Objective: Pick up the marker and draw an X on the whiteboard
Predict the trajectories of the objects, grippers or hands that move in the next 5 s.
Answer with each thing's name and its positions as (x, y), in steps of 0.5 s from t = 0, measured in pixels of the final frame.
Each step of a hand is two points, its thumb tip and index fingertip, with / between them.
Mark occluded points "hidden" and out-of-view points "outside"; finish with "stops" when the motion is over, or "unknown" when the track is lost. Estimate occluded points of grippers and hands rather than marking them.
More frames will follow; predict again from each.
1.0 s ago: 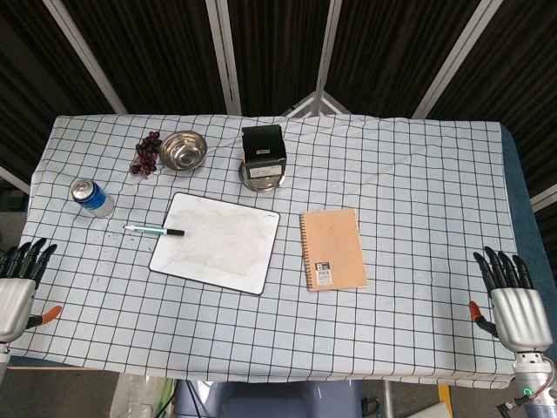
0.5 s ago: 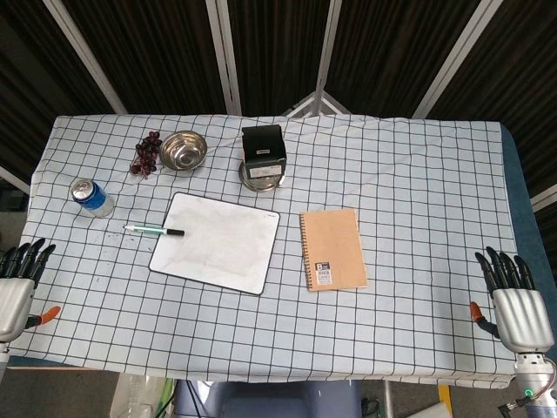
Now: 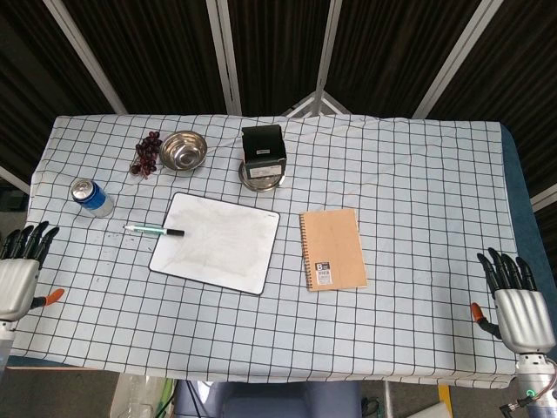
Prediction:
green and white marker with black cap: (154, 230) (154, 230) (154, 230) (154, 230) (158, 226) (180, 221) (222, 221) (244, 226) (240, 226) (224, 214) (223, 203)
left robot hand: (63, 291)/(58, 228) (99, 250)/(99, 216) (128, 231)/(131, 215) (149, 233)/(152, 222) (160, 231)/(162, 222) (182, 226)/(183, 217) (224, 225)/(223, 216) (246, 231)/(243, 221) (242, 230)/(241, 221) (227, 219)/(225, 209) (225, 208)/(222, 198)

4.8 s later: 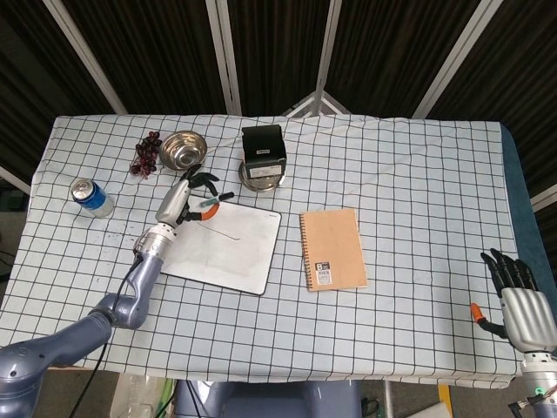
green and white marker with black cap: (215, 200) (234, 208) (248, 213) (246, 217) (229, 228) (223, 219) (240, 217) (251, 218) (257, 220) (261, 215) (238, 219)
left robot hand: (218, 205)/(215, 195) (236, 213)/(233, 203) (249, 218)/(247, 209) (246, 221)/(244, 212) (230, 233)/(228, 223) (226, 223)/(223, 214) (242, 222)/(240, 212) (253, 222)/(251, 213) (258, 224)/(257, 215) (262, 219)/(260, 210) (240, 224)/(240, 215)

